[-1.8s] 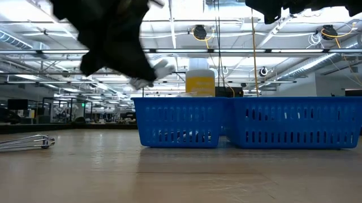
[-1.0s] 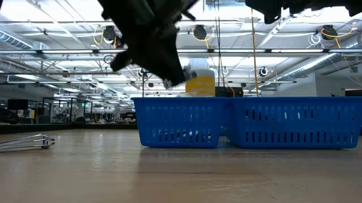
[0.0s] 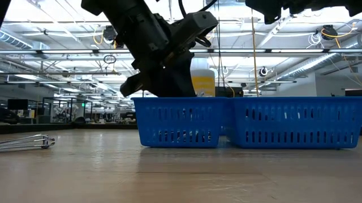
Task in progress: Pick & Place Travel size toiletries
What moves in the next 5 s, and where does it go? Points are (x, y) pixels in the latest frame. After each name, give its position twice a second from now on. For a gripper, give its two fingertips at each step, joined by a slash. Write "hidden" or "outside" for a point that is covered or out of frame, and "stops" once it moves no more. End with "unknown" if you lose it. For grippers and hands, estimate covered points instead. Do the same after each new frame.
small white wrapped toiletry: (191, 105) (187, 130) stops
metal nail clipper: (25, 143) (25, 143) (25, 143) (25, 143) (25, 143) (17, 142) (22, 144) (59, 115) (97, 86) (133, 65) (162, 75)
robot's left gripper: (192, 109)/(195, 108) (186, 113)/(201, 105) (129, 69)/(141, 55) (36, 101)/(41, 96) (31, 126)/(35, 129) (15, 142)/(20, 149) (34, 153)/(40, 157) (42, 154)/(44, 156) (87, 127)/(88, 126) (172, 46)/(175, 42) (196, 60)/(200, 57)

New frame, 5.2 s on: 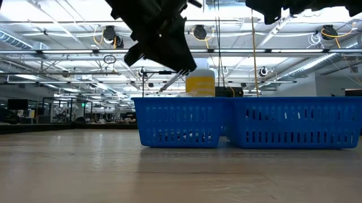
metal nail clipper: (174, 80) (178, 123) (179, 127) stops
robot's left gripper: (191, 70)/(194, 68) (185, 76)/(196, 68) (179, 70)/(186, 55) outside (169, 9)/outside (117, 29)/(110, 14) (86, 36)/(76, 22) (86, 42)/(75, 28) stops
robot's right gripper: (253, 7)/(244, 16) (253, 7)/(244, 16) (253, 7)/(244, 16) (253, 7)/(244, 17) (253, 8)/(244, 17) (254, 9)/(244, 18) (252, 10)/(244, 18) (277, 12)/(269, 20) (293, 20)/(284, 30) (293, 36)/(283, 44) (295, 53)/(283, 60)

